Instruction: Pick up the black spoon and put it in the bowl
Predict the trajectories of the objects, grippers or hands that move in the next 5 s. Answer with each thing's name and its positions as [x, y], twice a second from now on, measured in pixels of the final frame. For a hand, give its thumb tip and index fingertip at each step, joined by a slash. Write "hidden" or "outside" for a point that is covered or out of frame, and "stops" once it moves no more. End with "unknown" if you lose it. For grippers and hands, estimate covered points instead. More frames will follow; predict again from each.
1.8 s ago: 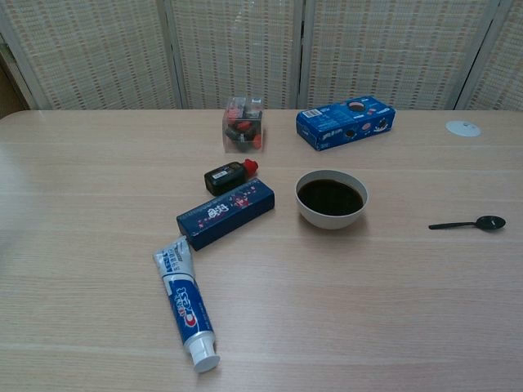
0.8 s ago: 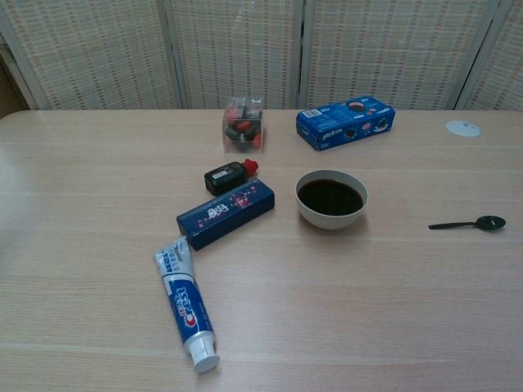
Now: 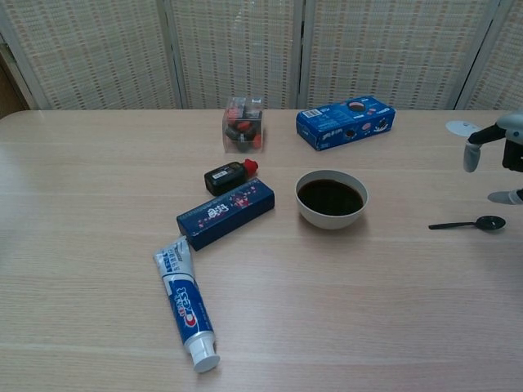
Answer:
black plastic spoon: [473, 224] [473, 224] [473, 224] [473, 224] [473, 223] [472, 223] [470, 220] [461, 203] [437, 170] [384, 147] [329, 159]
robot hand: [489, 197]/[469, 171] [462, 215]/[450, 199] [452, 224]/[442, 212] [450, 229]/[441, 219] [449, 230]/[443, 222] [446, 230]/[442, 224] [443, 228]/[440, 222] [437, 205]/[434, 200] [417, 158]/[414, 153] [374, 123]/[373, 116] [319, 134]/[318, 127]

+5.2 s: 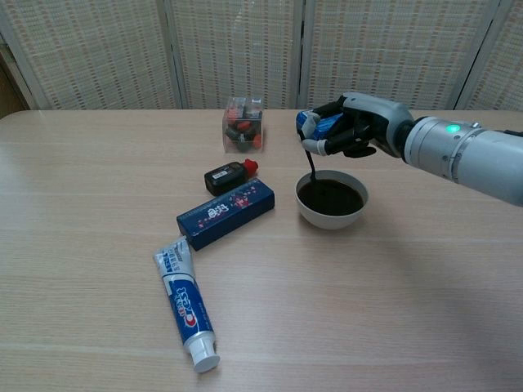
black plastic spoon: [312, 168] [307, 184] [322, 189] [313, 182] [311, 189] [338, 188] [319, 178] [304, 186] [319, 194] [337, 189] [315, 180]
robot hand: [303, 144]/[302, 136] [297, 158]/[296, 152] [314, 167]/[314, 160] [301, 158]/[301, 152] [301, 168]/[300, 162] [328, 167]/[328, 162] [305, 154]/[305, 148] [289, 164]/[288, 158] [306, 175]/[304, 168] [324, 168]/[324, 163] [300, 159]/[298, 154]

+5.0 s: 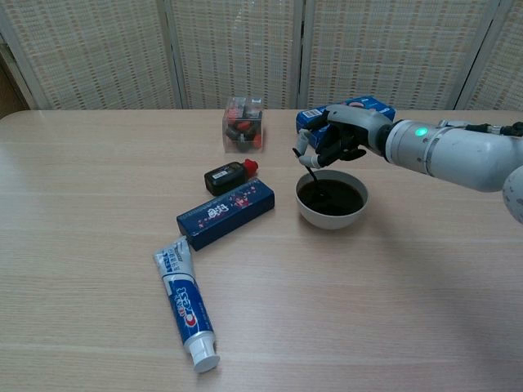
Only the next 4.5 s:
black plastic spoon: [315, 180] [302, 189] [322, 183] [331, 171] [327, 171] [328, 183] [328, 188] [317, 198] stops
robot hand: [300, 159]/[298, 154] [286, 171]/[284, 164] [308, 164]/[306, 157] [317, 148]/[316, 141] [315, 149]/[314, 142] [315, 162]/[313, 155] [317, 172]/[312, 158] [342, 155]/[329, 129] [480, 100]/[472, 103] outside

